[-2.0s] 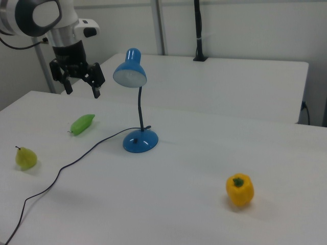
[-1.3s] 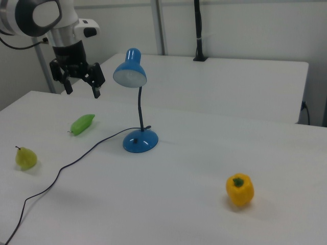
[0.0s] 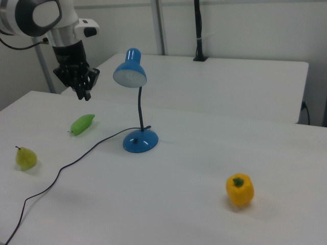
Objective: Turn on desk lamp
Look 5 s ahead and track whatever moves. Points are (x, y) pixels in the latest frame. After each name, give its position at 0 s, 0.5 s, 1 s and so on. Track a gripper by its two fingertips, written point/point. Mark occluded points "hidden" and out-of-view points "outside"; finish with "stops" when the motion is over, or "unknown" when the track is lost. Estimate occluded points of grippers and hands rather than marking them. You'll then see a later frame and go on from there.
gripper: (89, 99)/(82, 98) (86, 99)/(85, 99) (84, 100)/(84, 100) (84, 111)/(84, 111) (98, 127)/(98, 127) (109, 132)/(109, 132) (120, 133)/(120, 133) (129, 134)/(129, 134) (135, 135)/(135, 135) (137, 138)/(137, 138) (137, 139)/(137, 139)

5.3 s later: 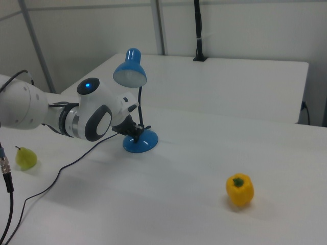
gripper: (138, 138)/(137, 138) (138, 138)/(137, 138) (138, 138)/(137, 138) (138, 138)/(137, 138) (136, 136)/(136, 136) (120, 145)/(119, 145) (108, 140)/(89, 137) (91, 118)/(71, 111) (76, 92)/(55, 83) (94, 89)/(69, 84) (97, 91)/(72, 87)

